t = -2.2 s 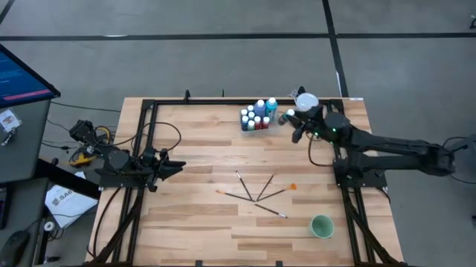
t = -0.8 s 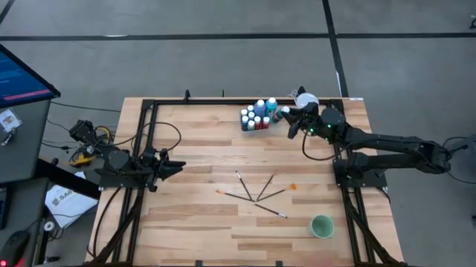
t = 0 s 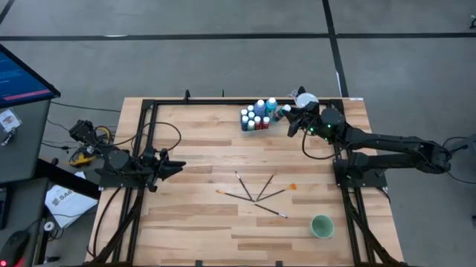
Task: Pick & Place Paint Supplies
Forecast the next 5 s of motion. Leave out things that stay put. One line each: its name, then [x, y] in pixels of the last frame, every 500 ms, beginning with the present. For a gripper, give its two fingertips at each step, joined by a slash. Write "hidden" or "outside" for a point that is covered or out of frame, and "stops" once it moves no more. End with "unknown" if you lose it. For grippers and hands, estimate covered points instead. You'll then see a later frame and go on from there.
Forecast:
green paint bottle with white cap: [281, 113] [281, 114] [280, 116] [276, 118] [275, 117] [272, 119] [273, 119] [275, 121] [275, 121] [272, 121] [270, 122]
robot's right gripper: [283, 110]/[286, 107] [283, 110]/[286, 108] [281, 112]/[284, 109] [277, 113]/[280, 109] [275, 114]/[277, 110] [271, 116]/[274, 113] [273, 116]/[276, 113] [275, 120]/[278, 116] [275, 120]/[278, 116] [272, 120]/[274, 117] [269, 122]/[271, 118]

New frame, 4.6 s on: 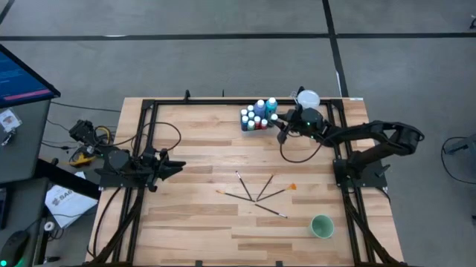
robot's right gripper: [271, 119]/[273, 116] [268, 122]/[271, 118] [268, 123]/[270, 120] [267, 125]/[269, 122] [266, 126]/[268, 120] [268, 119]/[272, 111] [285, 110]/[289, 102] [294, 133]/[296, 123] [293, 176]/[292, 164] [293, 196]/[291, 184] [294, 195]/[292, 185]

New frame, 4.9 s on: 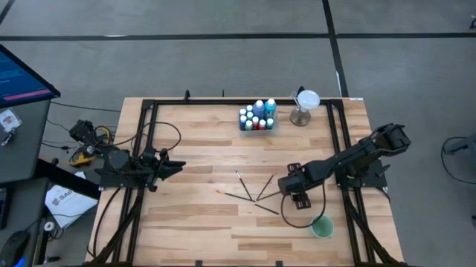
paintbrush with orange fan bristles: [277, 193] [276, 192] [287, 184] [305, 187] [323, 204] [333, 214] [344, 224] [346, 232] [343, 228] [346, 226] [346, 225]
robot's right gripper: [294, 195]/[292, 185] [293, 189]/[293, 188] [309, 184]/[309, 184] [321, 191]/[321, 191] [361, 219]/[361, 219] [378, 233]/[378, 233] [369, 236]/[369, 236] [371, 237]/[371, 237] [363, 234]/[363, 234] [367, 231]/[367, 231] [368, 229]/[368, 229]

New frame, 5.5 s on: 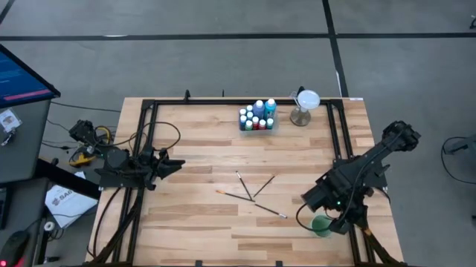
paintbrush with orange fan bristles: [346, 224] [337, 225] [329, 227] [323, 230] [318, 232] stops
robot's right gripper: [366, 229]/[366, 229] [356, 232]/[356, 232] [345, 230]/[345, 230] [341, 230]/[344, 225] [334, 214]/[338, 207] [317, 188]/[321, 179] [307, 175]/[310, 167] [276, 176]/[275, 165] [279, 174]/[275, 165] [280, 177]/[277, 170] [282, 173]/[282, 173]

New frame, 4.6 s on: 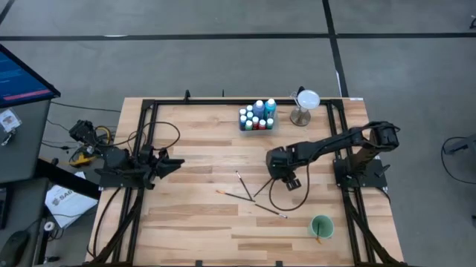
thin black paintbrush: [265, 185] [263, 177] [282, 174] [298, 179] [319, 199] [337, 210] [347, 217] [358, 223] [348, 228] [339, 229] [336, 226]
robot's right gripper: [281, 177]/[278, 170] [283, 173]/[283, 173] [307, 172]/[307, 172] [317, 180]/[317, 180] [341, 206]/[341, 206] [372, 216]/[372, 216] [392, 224]/[392, 224] [393, 232]/[393, 232] [374, 238]/[374, 238] [368, 232]/[368, 232] [364, 230]/[364, 230]

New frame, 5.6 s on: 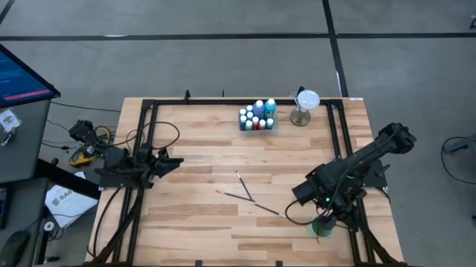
robot's right gripper: [358, 231]/[358, 231] [349, 230]/[349, 230] [347, 230]/[349, 227] [338, 229]/[341, 223] [291, 198]/[295, 193] [280, 206]/[285, 197] [277, 212]/[280, 201] [286, 207]/[290, 197] [285, 217]/[288, 207] [286, 221]/[289, 211] [290, 213]/[290, 212]

